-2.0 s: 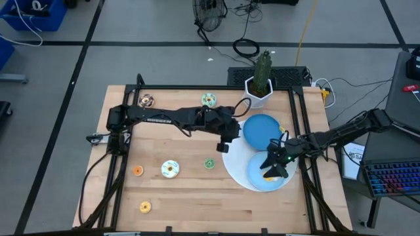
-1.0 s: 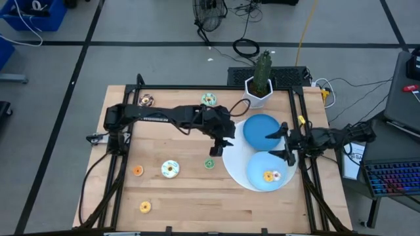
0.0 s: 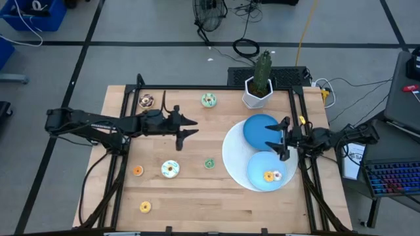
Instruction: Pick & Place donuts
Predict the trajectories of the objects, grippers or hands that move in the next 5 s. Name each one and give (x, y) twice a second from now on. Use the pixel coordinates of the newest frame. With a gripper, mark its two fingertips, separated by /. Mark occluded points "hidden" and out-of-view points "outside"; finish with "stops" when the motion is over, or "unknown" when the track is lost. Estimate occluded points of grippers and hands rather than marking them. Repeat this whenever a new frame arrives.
small orange donut: (138, 170) (138, 170) (138, 170) hidden hidden hidden hidden hidden (161, 197) (167, 197) (169, 195)
robot's left gripper: (199, 123)/(200, 129) (195, 134)/(195, 140) (169, 156)/(171, 160) (143, 170)/(149, 172) (138, 173)/(144, 174) (140, 172)/(146, 173) (154, 177)/(158, 179) (178, 173)/(180, 176) (169, 184)/(172, 186) (162, 195)/(166, 197) (164, 191)/(168, 194)

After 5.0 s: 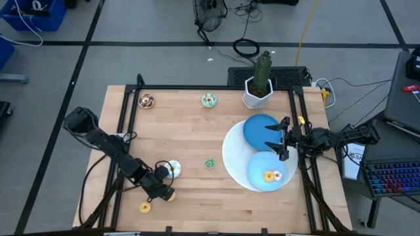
small orange donut: (169, 195) (175, 192) (198, 164) (211, 141) (227, 133) (241, 132) (243, 131) (242, 130) (241, 130) (241, 132) (245, 141)
robot's left gripper: (164, 191)/(168, 194) (175, 192)/(175, 192) (202, 167)/(202, 168) (211, 135)/(211, 135) (229, 129)/(229, 130) (243, 129)/(243, 130) (243, 125)/(243, 126) (242, 126)/(242, 127) (240, 126)/(240, 126) (241, 127)/(241, 127) (240, 127)/(241, 130)
robot's right gripper: (263, 144)/(264, 130) (263, 144)/(264, 130) (263, 144)/(264, 130) (263, 143)/(264, 130) (263, 137)/(265, 125) (259, 132)/(263, 122) (249, 136)/(253, 126) (239, 135)/(242, 124) (234, 136)/(238, 124) (236, 136)/(239, 126) (238, 135)/(238, 134)

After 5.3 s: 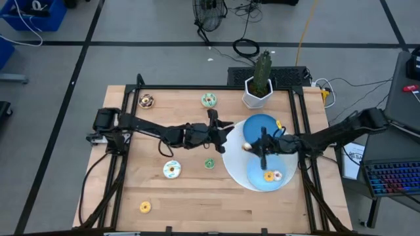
small orange donut: (247, 147) (253, 152) (260, 158) (264, 163) (259, 167) stops
robot's left gripper: (234, 121)/(234, 125) (226, 120)/(226, 124) (226, 121)/(227, 124) (225, 121)/(226, 125) (225, 122)/(226, 125) (221, 138)/(221, 141) (212, 162)/(210, 165) (209, 160)/(208, 164) (211, 163)/(208, 171) (211, 163)/(209, 168) (215, 162)/(215, 163)
robot's right gripper: (244, 149)/(244, 148) (263, 164)/(264, 163) (265, 168)/(267, 164) (262, 167)/(266, 160) (258, 158)/(261, 151) (256, 145)/(258, 132) (262, 140)/(265, 126) stops

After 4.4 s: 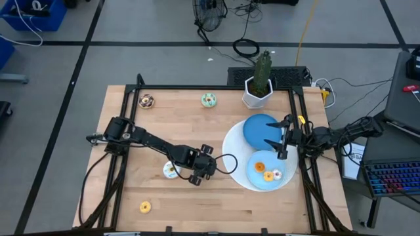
small green frosted donut: hidden hidden (239, 162) (237, 150) (234, 135) (232, 119) (230, 118) (232, 119) (234, 121) (246, 130) (264, 149)
robot's left gripper: (211, 163)/(208, 169) (212, 163)/(212, 163) (236, 165)/(236, 165) (240, 155)/(240, 155) (237, 130)/(237, 130) (232, 121)/(232, 121) (231, 119)/(231, 119) (232, 119)/(232, 119) (235, 123)/(235, 126) (237, 146)/(236, 149) (235, 141)/(234, 144)
robot's right gripper: (264, 138)/(267, 125) (264, 138)/(267, 125) (263, 140)/(265, 127) (259, 147)/(259, 133) (248, 144)/(250, 131) (243, 125)/(245, 116) (232, 124)/(235, 116) (232, 121)/(235, 115) (234, 120)/(234, 120) (248, 126)/(248, 126) (266, 149)/(266, 149)

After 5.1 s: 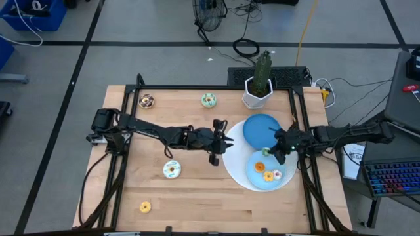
small green frosted donut: (266, 151) (271, 160) (269, 161) stops
robot's left gripper: (234, 139)/(234, 143) (234, 137)/(233, 141) (233, 138)/(233, 142) (232, 148)/(231, 152) (211, 141)/(210, 145) (197, 133)/(198, 137) (196, 132)/(197, 136) (189, 161)/(188, 164) (174, 191)/(173, 195) (149, 212)/(149, 212) (143, 211)/(147, 213)
robot's right gripper: (268, 151)/(268, 151) (273, 160)/(273, 160) (266, 164)/(268, 159) (257, 152)/(256, 143) (263, 147)/(262, 135) (269, 142)/(268, 132) (264, 146)/(264, 137) stops

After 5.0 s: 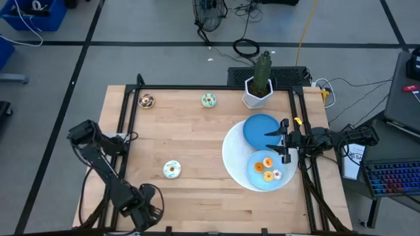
robot's left gripper: (142, 210)/(147, 213) (132, 201)/(140, 208) (145, 192)/(150, 201) (154, 197)/(155, 207) (153, 196)/(155, 206) (153, 196)/(154, 206) (155, 198)/(156, 208) (163, 185)/(166, 194) (160, 189)/(167, 198) (141, 196)/(147, 208) (144, 194)/(149, 206)

